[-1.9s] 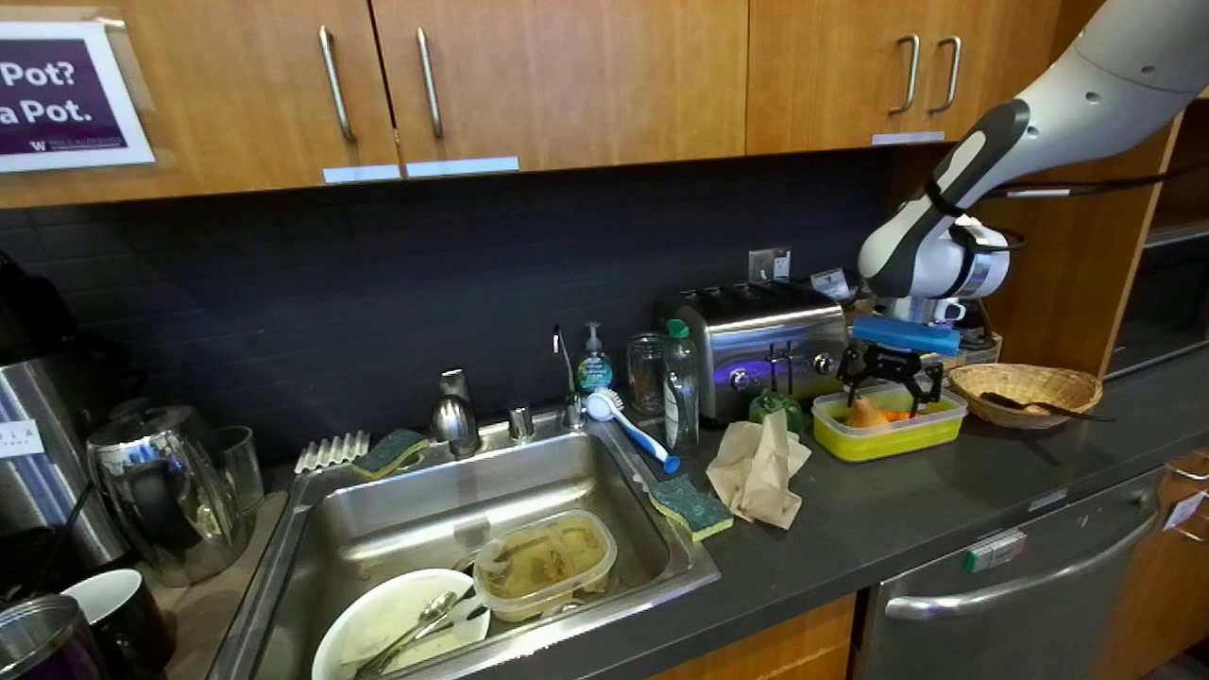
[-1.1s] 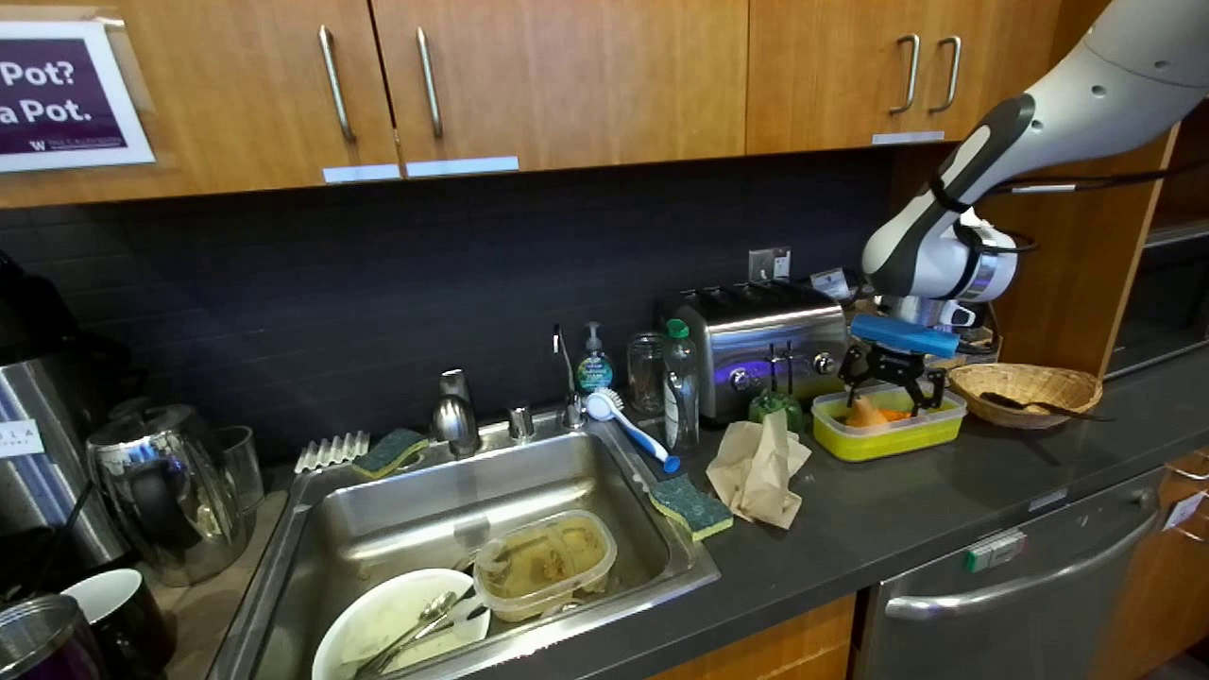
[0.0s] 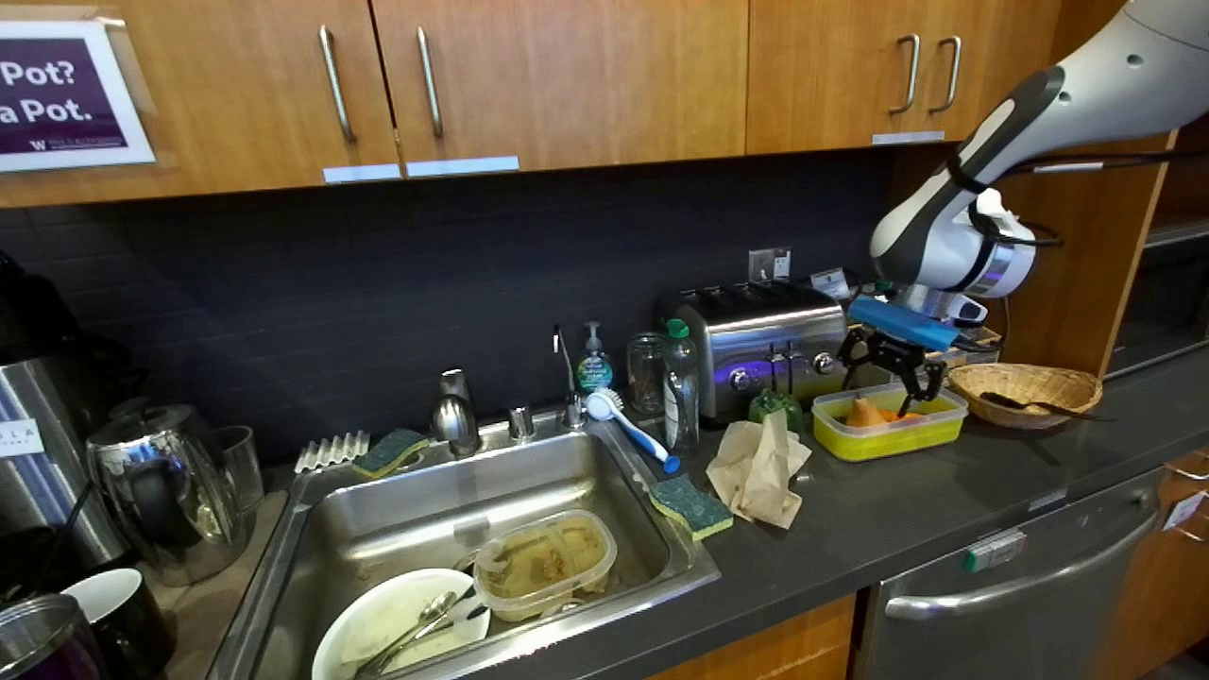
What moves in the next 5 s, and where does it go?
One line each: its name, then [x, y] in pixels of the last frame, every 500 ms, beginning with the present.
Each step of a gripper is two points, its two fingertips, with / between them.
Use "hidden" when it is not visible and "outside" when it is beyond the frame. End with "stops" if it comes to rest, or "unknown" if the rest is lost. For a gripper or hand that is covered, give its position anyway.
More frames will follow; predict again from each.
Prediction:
gripper: [898, 415]/[846, 390] [896, 421]/[843, 397] [899, 423]/[843, 401] [917, 425]/[857, 413] [921, 422]/[861, 414] [921, 418]/[861, 415] [916, 418]/[857, 420] [908, 423]/[850, 427] stops

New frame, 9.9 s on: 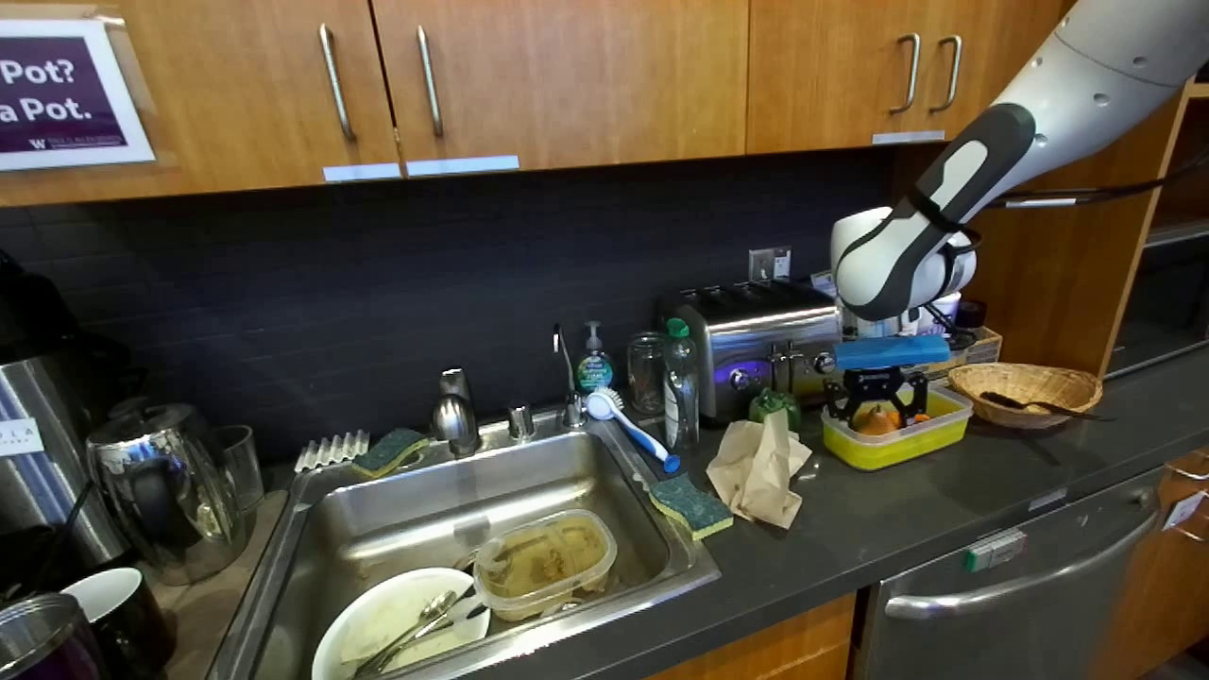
brown pear: [877, 425] [877, 423] [876, 422] [872, 412] [872, 383] [884, 356] [906, 335] [921, 331] [933, 334] [945, 334] [956, 334]
gripper: [900, 440]/[854, 441] [901, 440]/[855, 442] [900, 437]/[854, 439] [896, 421]/[849, 419] [895, 392]/[848, 384] [906, 366]/[862, 350] [924, 353]/[883, 331] [939, 351]/[899, 329] [949, 353]/[913, 330] [961, 355]/[929, 332] [968, 356]/[940, 333]

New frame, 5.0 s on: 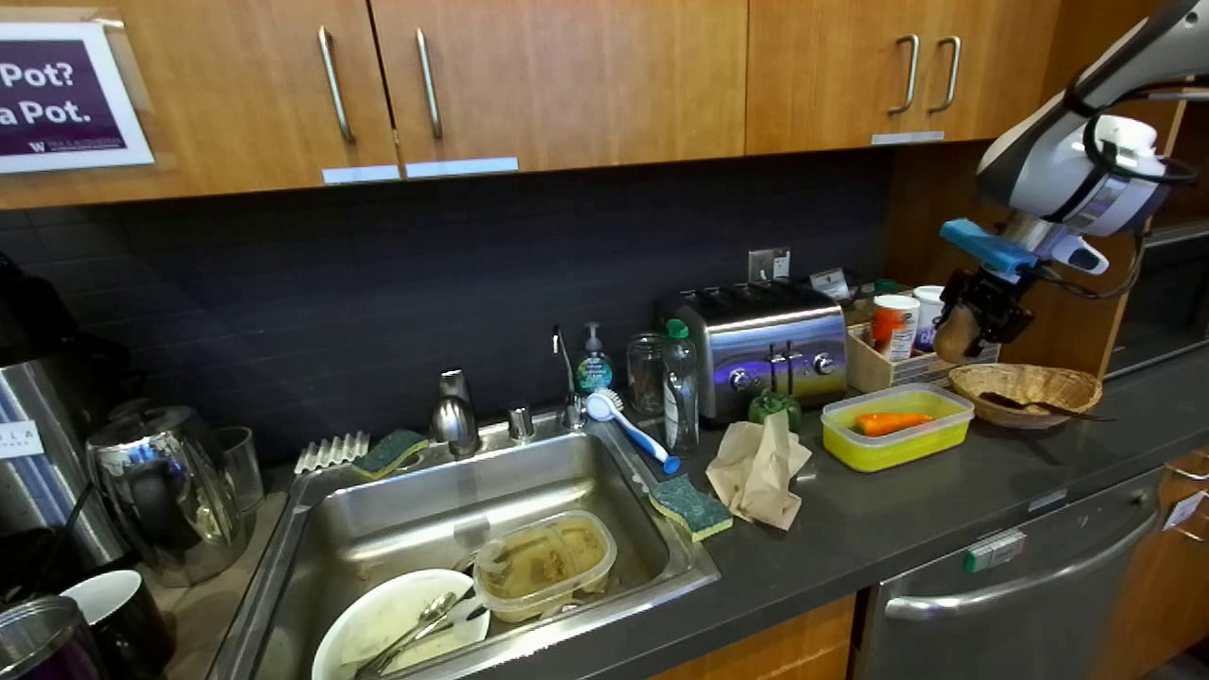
brown pear: [956, 334] [972, 344] [986, 353] [987, 359] [989, 365] [988, 370] [984, 374] stops
gripper: [968, 356]/[940, 333] [983, 367]/[958, 345] [997, 375]/[972, 353] [1008, 382]/[984, 359] [1004, 384]/[980, 362] [999, 391]/[975, 369] [996, 396]/[972, 373] [995, 396]/[970, 372] [996, 392]/[966, 363] [988, 392]/[955, 364] [986, 393]/[946, 364]

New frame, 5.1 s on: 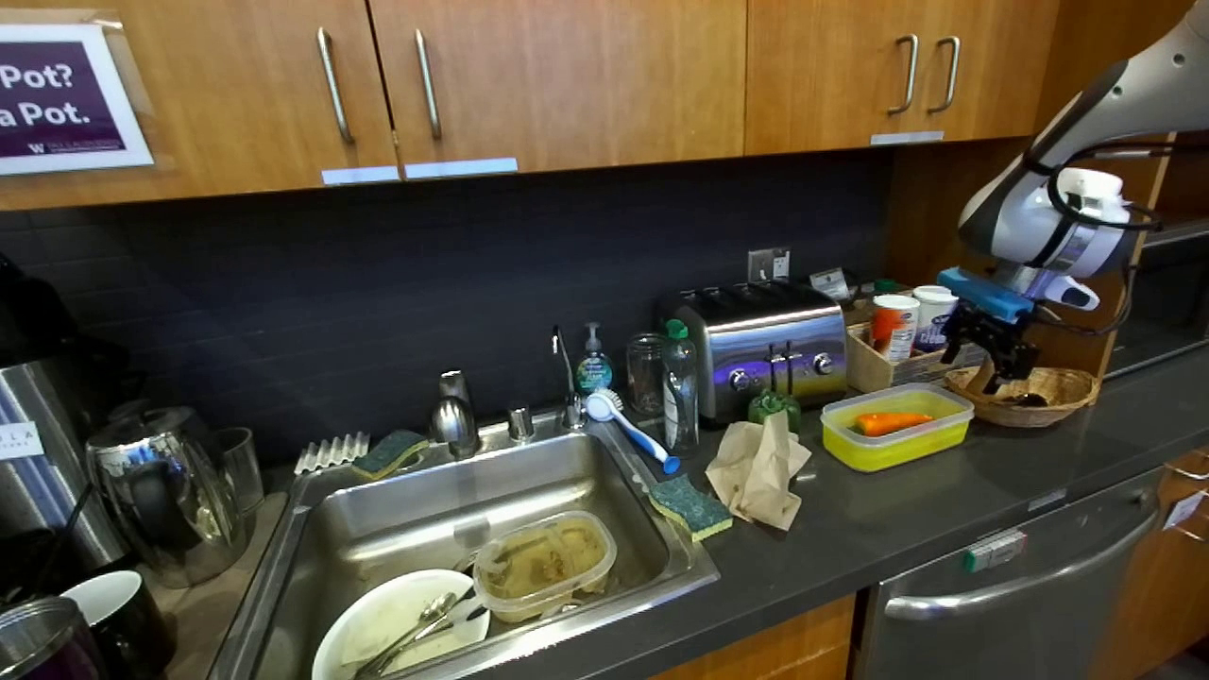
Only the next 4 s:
gripper: [986, 393]/[946, 365] [993, 399]/[944, 374] [999, 399]/[944, 375] [1005, 398]/[946, 373] [1008, 392]/[945, 367] [1005, 390]/[941, 365] [1002, 394]/[937, 370] [1013, 397]/[946, 373] [1036, 395]/[967, 370]

